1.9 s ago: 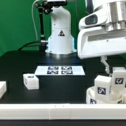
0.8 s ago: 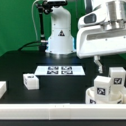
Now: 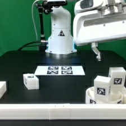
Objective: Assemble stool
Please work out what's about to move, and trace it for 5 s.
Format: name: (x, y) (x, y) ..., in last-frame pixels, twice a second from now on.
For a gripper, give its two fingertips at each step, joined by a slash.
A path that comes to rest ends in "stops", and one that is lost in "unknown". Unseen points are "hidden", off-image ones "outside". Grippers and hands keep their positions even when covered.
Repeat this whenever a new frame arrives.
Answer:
round white stool seat: (104, 97) (104, 97) (104, 97) (104, 97) (104, 97) (104, 97) (103, 97) (102, 97) (103, 96) (104, 95) (103, 93)
white tagged stool leg: (117, 81) (117, 81) (117, 81) (117, 81) (117, 81) (117, 81) (116, 81) (114, 81) (114, 80) (115, 79) (116, 78)
white tagged stool leg: (102, 89) (102, 89) (102, 89) (102, 89) (102, 89) (102, 90) (102, 90) (102, 90) (101, 88) (99, 86) (97, 84)
gripper: (104, 60)/outside (101, 62)/outside (98, 63)/(124, 60) (98, 65)/(123, 64) (102, 69)/outside (103, 71)/outside (107, 72)/(120, 72) (108, 72)/(120, 73) (114, 71)/(125, 74) (118, 71)/(125, 76) (120, 71)/(124, 76)

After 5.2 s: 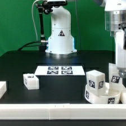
round white stool seat: (103, 93) (102, 91) (98, 93) stops
white tagged stool leg: (116, 78) (118, 76) (107, 78) (108, 78) stops
white tagged stool leg: (96, 83) (98, 79) (89, 83) stops
gripper: (122, 71)/(123, 76) outside outside (125, 65)/outside (119, 64)/outside (119, 65)/outside (116, 69)/outside (115, 70)/outside (105, 72)/(122, 69) (103, 74)/(121, 71) (107, 74)/(116, 73)

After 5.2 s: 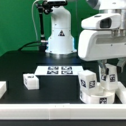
round white stool seat: (97, 94) (99, 94) (101, 94) (103, 94) stops
white tagged stool leg: (108, 78) (111, 78) (114, 78) (116, 79) (118, 80) stops
white tagged stool leg: (88, 83) (91, 83) (94, 84) (95, 84) (96, 84) stops
gripper: (107, 74)/(116, 73) (105, 74)/(117, 74) (107, 74)/(119, 75) (111, 73)/(119, 76) (113, 73)/(116, 76) (116, 74)/(116, 77) (116, 73)/(115, 78) (119, 65)/outside (115, 66)/outside (111, 68)/outside (113, 68)/outside

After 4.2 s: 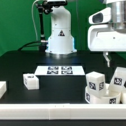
white tagged stool leg: (118, 80) (118, 80) (118, 80) (118, 80) (118, 80) (118, 81) (117, 81) (116, 82) (115, 82) (114, 82) (112, 82)
white tagged stool leg: (96, 85) (96, 85) (96, 85) (96, 85) (96, 85) (95, 85) (95, 85) (95, 85) (95, 85) (95, 85) (93, 84)
gripper: (114, 67)/outside (111, 68)/outside (112, 69)/outside (114, 73)/outside (113, 76)/(121, 71) (112, 77)/(116, 74) (110, 77)/(117, 74) (107, 77)/(118, 75) (108, 76)/(121, 77) (111, 76)/(123, 77) (113, 75)/(122, 77)

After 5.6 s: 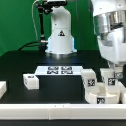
white tagged stool leg: (90, 82) (89, 81) (89, 80) (89, 80) (89, 80) (89, 80) (89, 80) (89, 80) (89, 80) (89, 80) (88, 80)
gripper: (114, 76)/(118, 78) (117, 76)/(114, 79) (119, 71)/(115, 76) (120, 63)/(124, 66) (113, 65)/outside (111, 66)/outside (106, 67)/outside (103, 70)/(122, 66) (106, 75)/(116, 70) (106, 80)/(114, 74) (106, 78)/(113, 75)

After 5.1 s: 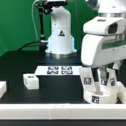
round white stool seat: (101, 93) (101, 93) (102, 94) (103, 94) (103, 94) (103, 94) stops
white tagged stool leg: (108, 82) (110, 82) (114, 81) (116, 81) (118, 82) stops
white tagged stool leg: (87, 80) (88, 80) (92, 83) (95, 84) (95, 84) (95, 84) (93, 84) stops
gripper: (106, 78)/(113, 76) (104, 78)/(116, 77) (108, 76)/(120, 78) (111, 75)/(121, 78) (113, 75)/(120, 79) (117, 76)/(118, 79) (118, 76)/(117, 80) (104, 64)/(109, 70) (92, 61)/(98, 65) (66, 61)/(82, 65) (62, 62)/(77, 67)

